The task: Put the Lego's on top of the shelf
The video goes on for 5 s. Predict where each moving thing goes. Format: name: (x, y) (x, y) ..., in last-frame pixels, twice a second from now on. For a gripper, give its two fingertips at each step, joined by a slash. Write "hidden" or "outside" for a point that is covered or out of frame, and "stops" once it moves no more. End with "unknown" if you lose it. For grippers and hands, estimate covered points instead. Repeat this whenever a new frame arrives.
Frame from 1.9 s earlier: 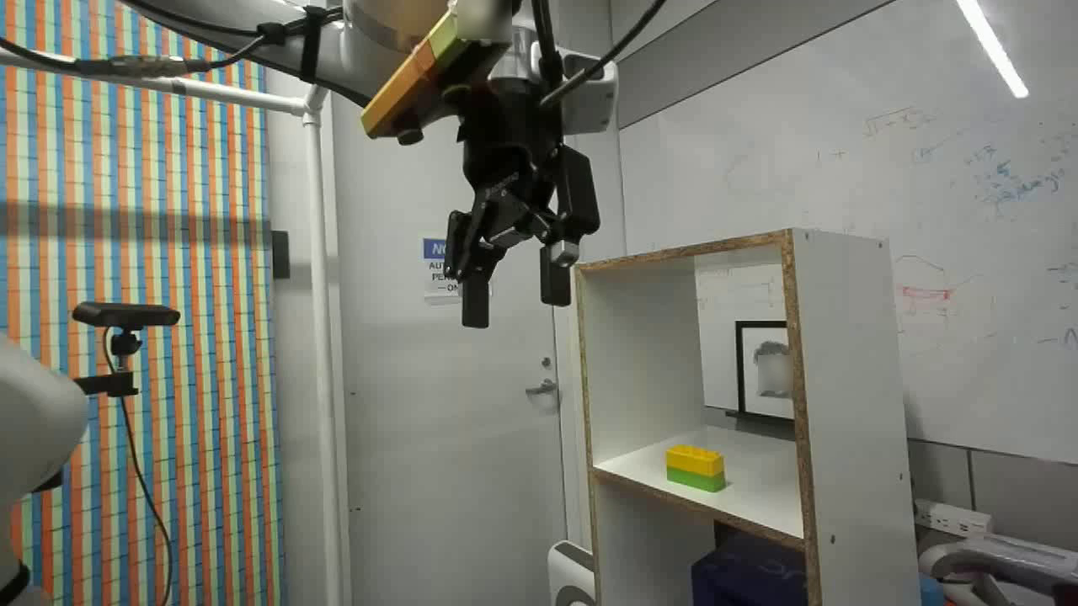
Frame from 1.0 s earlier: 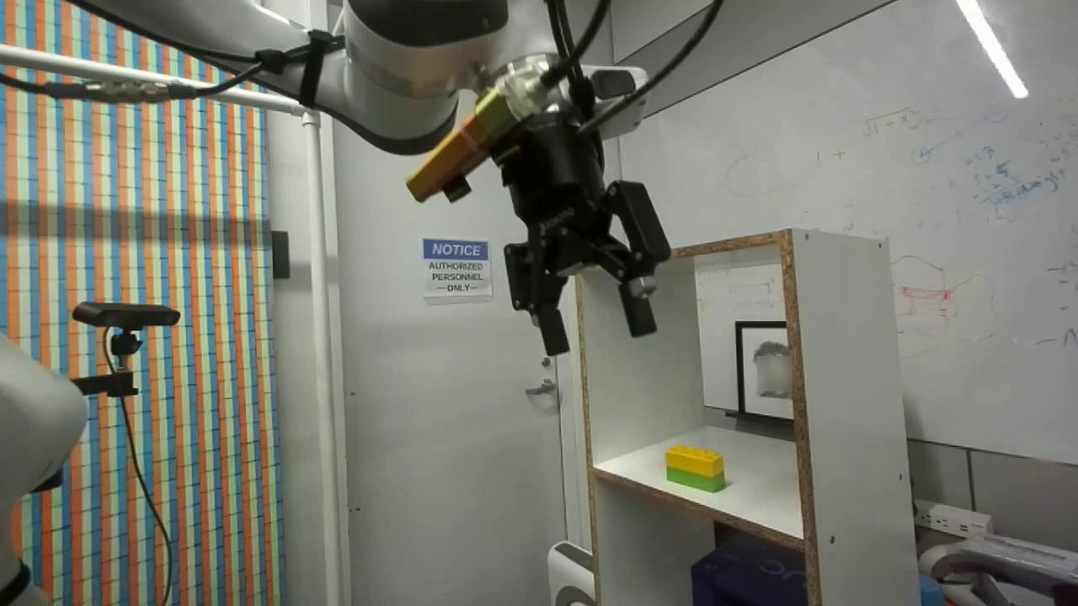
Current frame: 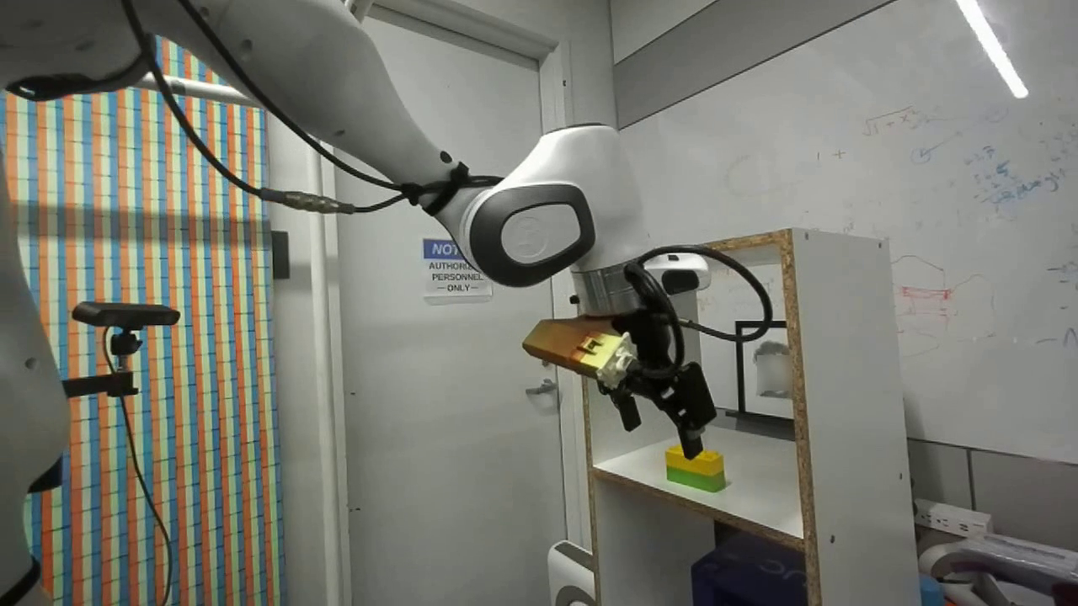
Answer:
gripper: (693, 454)/(636, 430) (726, 452)/(664, 434) (737, 460)/(676, 443) (735, 463)/(675, 445) (720, 463)/(663, 442) (719, 467)/(662, 445) (714, 479)/(677, 463) (698, 485)/(692, 482) (707, 485)/(685, 474) (734, 464)/(676, 444) (713, 470)/(654, 446)

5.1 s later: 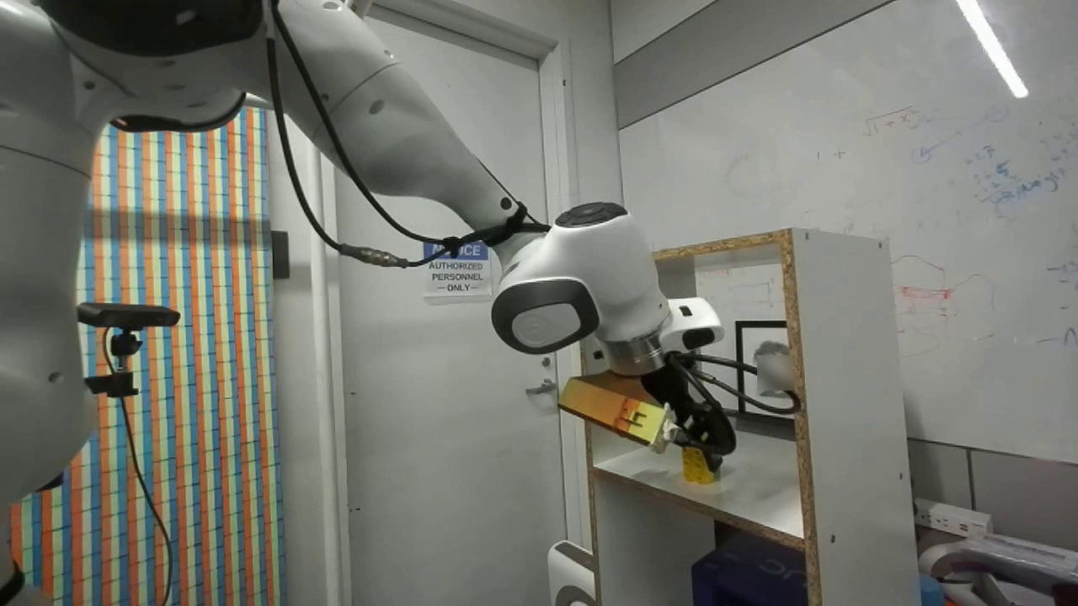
yellow and green Lego stack: (701, 456) (701, 456) (711, 462) (689, 460) (648, 394) (640, 273) (650, 174) (672, 176) (688, 210) (691, 218) (687, 221)
gripper: (713, 466)/(655, 443) (710, 460)/(671, 447) (720, 468)/(696, 460) (706, 477)/(679, 469) (660, 413)/(632, 408) (625, 242)/(601, 247) (668, 167)/(644, 174) (684, 173)/(662, 174) (697, 216)/(676, 215) (706, 216)/(670, 215) (714, 201)/(659, 200)

